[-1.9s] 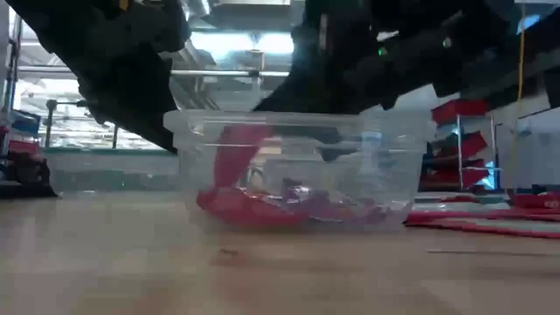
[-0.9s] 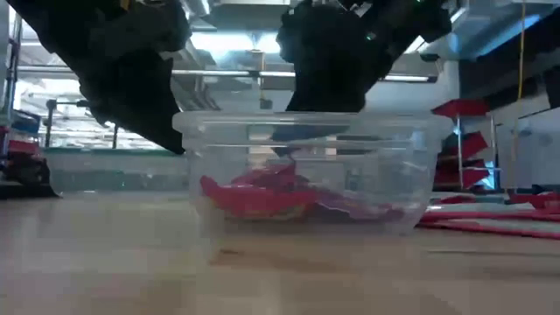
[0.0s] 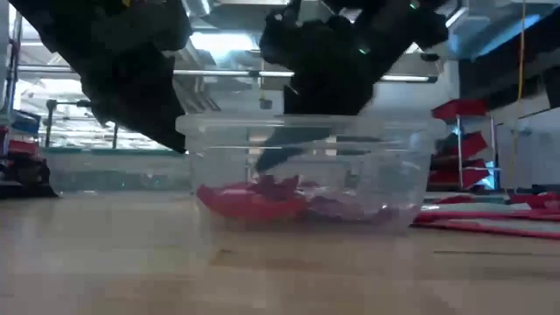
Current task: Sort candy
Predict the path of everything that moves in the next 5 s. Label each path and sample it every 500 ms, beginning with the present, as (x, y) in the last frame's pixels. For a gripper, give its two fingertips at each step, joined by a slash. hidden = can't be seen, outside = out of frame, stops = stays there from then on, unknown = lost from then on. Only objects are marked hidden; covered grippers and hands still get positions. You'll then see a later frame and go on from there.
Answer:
red candy packet: (459, 199) (459, 199) (459, 199) (459, 199) (458, 166) (457, 116) hidden (328, 57) (344, 126) (352, 171) (347, 191)
robot's right gripper: (256, 161)/(257, 161) (322, 102)/(322, 102) (459, 160)/(454, 155) (452, 202)/(448, 194) (450, 201)/(450, 200) (399, 70)/(399, 70) outside (349, 38)/(349, 38) (361, 107)/(361, 107) (379, 124)/(357, 108) (338, 87)/(319, 62)

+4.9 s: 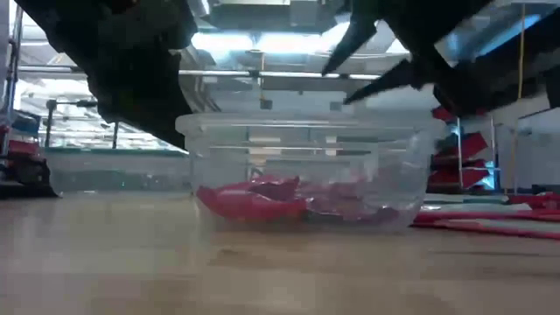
red candy packet: (346, 191) (350, 191) (350, 191) (352, 191) (355, 191) (356, 191) stops
red candy packet with white lettering: (536, 201) (536, 201) (536, 201) (536, 201) (536, 201) (536, 201) (509, 173) (403, 112) (240, 70) (254, 129) (274, 171)
robot's left gripper: (195, 146)/(202, 142) (194, 146)/(201, 142) (194, 146)/(202, 142) (203, 142)/(211, 137) (204, 142)/(212, 138) (202, 143)/(209, 138) (202, 143)/(209, 138) (194, 142)/(199, 138) (180, 150)/(184, 148) stops
robot's right gripper: (342, 96)/(324, 71) (347, 70)/(336, 58) (499, 118)/(491, 116) (546, 182)/(548, 174) (533, 190)/(539, 182) (550, 210)/(549, 199) (543, 184)/(543, 183) (380, 42)/(380, 42) (233, 28)/(233, 28) (243, 96)/(244, 96) (271, 120)/(286, 141)

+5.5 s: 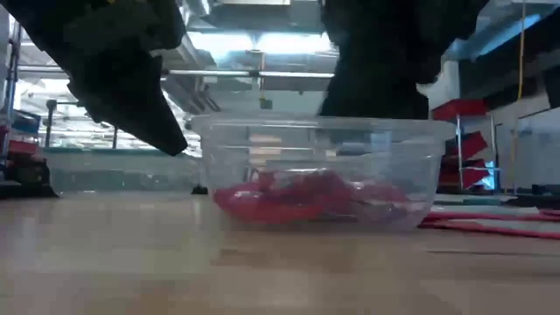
clear plastic container: (322, 171) (296, 169) (306, 170) (240, 170) (160, 166) (160, 166) (219, 124) (313, 166) (312, 145) (310, 156) (312, 166)
red candy packet: (280, 191) (252, 190) (265, 192) (203, 193) (125, 188) (127, 188) (185, 157) (270, 192) (268, 179) (267, 187) (271, 194)
red candy packet: (363, 192) (339, 195) (353, 196) (306, 195) (241, 192) (241, 192) (287, 179) (352, 196) (352, 178) (352, 188) (354, 198)
red candy packet with white lettering: (302, 186) (274, 186) (289, 187) (235, 187) (144, 184) (146, 184) (217, 147) (302, 189) (304, 171) (304, 182) (308, 191)
robot's left gripper: (180, 151)/(185, 148) (185, 152)/(192, 149) (176, 156)/(181, 154) (116, 174)/(118, 178) (114, 173)/(116, 176) (117, 171)/(120, 175) stops
robot's right gripper: (314, 125)/(328, 140) (276, 152)/(277, 152) (359, 103)/(359, 103) (354, 165)/(354, 165) (321, 93)/(321, 93) (266, 161)/(274, 164) (265, 195)/(271, 196) (258, 177)/(260, 177) (259, 193)/(266, 192) (264, 196)/(265, 196) (255, 170)/(261, 171)

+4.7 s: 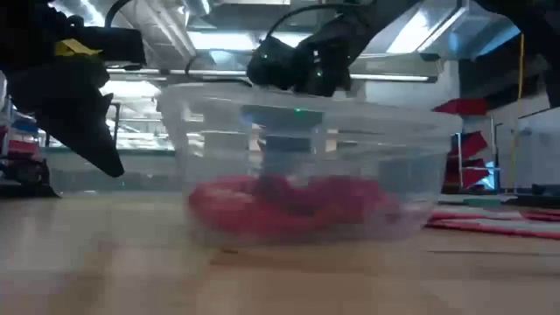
clear plastic container: (310, 166) (312, 166) (312, 152) (298, 153) (287, 164) stops
red candy packet: (267, 194) (271, 194) (269, 186) (258, 188) (249, 195) stops
red candy packet: (352, 198) (354, 198) (353, 187) (345, 189) (339, 199) stops
red candy packet with white lettering: (304, 192) (308, 191) (306, 179) (295, 181) (287, 192) stops
red candy packet: hidden hidden hidden hidden (267, 117) (282, 52) (287, 103) (306, 144) (332, 162) stops
robot's left gripper: (119, 170)/(122, 174) (119, 170)/(122, 174) (120, 171)/(123, 174) (120, 171)/(124, 174) (120, 171)/(123, 174) (122, 170)/(126, 173) (124, 170)/(128, 172) (126, 169)/(130, 172) (125, 169)/(128, 173) (70, 164)/(71, 169) (82, 142)/(85, 145)
robot's right gripper: (260, 190)/(262, 190) (253, 172)/(259, 173) (249, 195)/(257, 196) (253, 201)/(254, 202) (252, 144)/(252, 144) (259, 25)/(259, 25) (275, 117)/(274, 117) (323, 134)/(321, 134) (376, 105)/(346, 106) (440, 49)/(429, 46) (461, 160)/(449, 156)

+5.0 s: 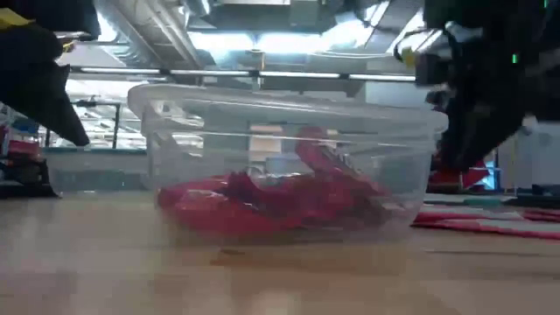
clear lid with teal seal: (442, 198) (442, 198) (442, 198) (442, 198) (440, 198) (430, 189) (397, 128) (348, 54) (289, 54) (265, 59) (287, 69)
robot's left gripper: (85, 141)/(88, 143) (95, 135)/(99, 137) (95, 135)/(99, 136) (96, 135)/(100, 137) (96, 135)/(100, 136) (96, 135)/(100, 137) (97, 135)/(101, 136) (100, 133)/(104, 134) (129, 25)/(133, 11) outside (161, 4)/outside
robot's right gripper: (462, 167)/(449, 162) (440, 193)/(434, 184) (444, 199)/(435, 184) (442, 198)/(434, 183) (447, 205)/(442, 190) (443, 198)/(443, 197) (406, 102)/(406, 102) outside outside outside outside

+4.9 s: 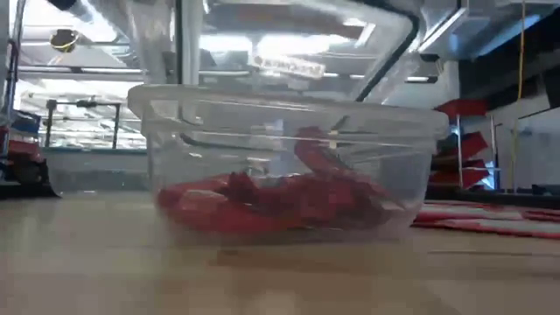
clear plastic container: (287, 164) (287, 164) (292, 159) (292, 159) (299, 158) (304, 155) (296, 152) (200, 152) (198, 152) (198, 152) (212, 146)
red candy packet: (249, 195) (249, 195) (245, 196) (245, 196) (248, 196) (249, 197) (242, 198) (144, 201) (142, 201) stops
red candy packet: (339, 201) (339, 201) (353, 205) (353, 205) (362, 205) (372, 206) (367, 207) (293, 210) (293, 210) (293, 210) (315, 214)
red candy packet with white lettering: (287, 192) (287, 192) (291, 194) (291, 194) (296, 195) (301, 195) (294, 196) (203, 194) (201, 194) (201, 194) (209, 197)
red candy packet: (334, 164) (334, 164) (346, 164) (346, 164) (352, 163) (360, 161) (354, 159) (287, 156) (287, 156) (287, 156) (312, 151)
clear lid with teal seal: (284, 66) (296, 77) (289, 72) (287, 74) (298, 70) (310, 60) (302, 54) (162, 79) (157, 81) (157, 81) (183, 68)
robot's left gripper: outside (161, 28)/(167, 15) (182, 39)/(191, 26) (224, 41)/(234, 27) (261, 113)/(272, 103) (292, 130)/(303, 116) outside outside (98, 70)/(102, 64) (182, 123)/(189, 124) (181, 159)/(185, 153)
robot's right gripper: outside (349, 9)/(349, 9) (368, 6)/(361, 7) outside outside (497, 154)/(477, 142) (551, 62)/(534, 62) (468, 114)/(451, 110) outside/(523, 99) (493, 175)/(444, 175) (459, 176)/(430, 167)

